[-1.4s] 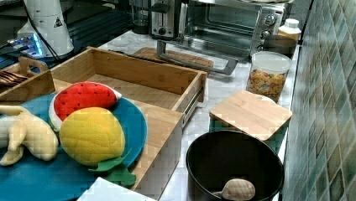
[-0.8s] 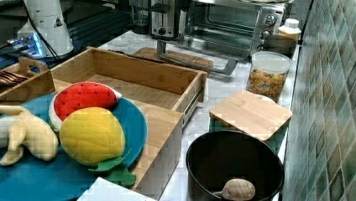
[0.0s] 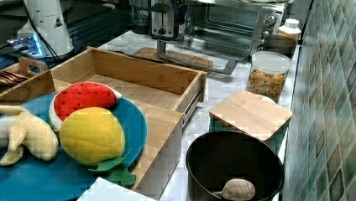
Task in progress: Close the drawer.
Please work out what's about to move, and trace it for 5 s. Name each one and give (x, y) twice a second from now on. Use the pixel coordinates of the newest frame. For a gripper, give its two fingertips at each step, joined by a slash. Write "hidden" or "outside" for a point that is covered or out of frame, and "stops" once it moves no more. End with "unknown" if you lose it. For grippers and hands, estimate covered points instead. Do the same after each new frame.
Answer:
wooden drawer: (132, 87) (132, 87) (132, 87) (132, 87) (128, 90) (123, 94) (118, 98) hidden hidden hidden hidden
black robot gripper: (180, 24)/(182, 22) (178, 36)/(181, 33) (175, 47)/(178, 46) (170, 61)/(172, 59) (164, 67)/(166, 65) (157, 71)/(159, 69) (151, 75)/(153, 74) (143, 83)/(145, 81) (135, 92)/(137, 90) (127, 101)/(130, 99) (125, 103)/(128, 101)

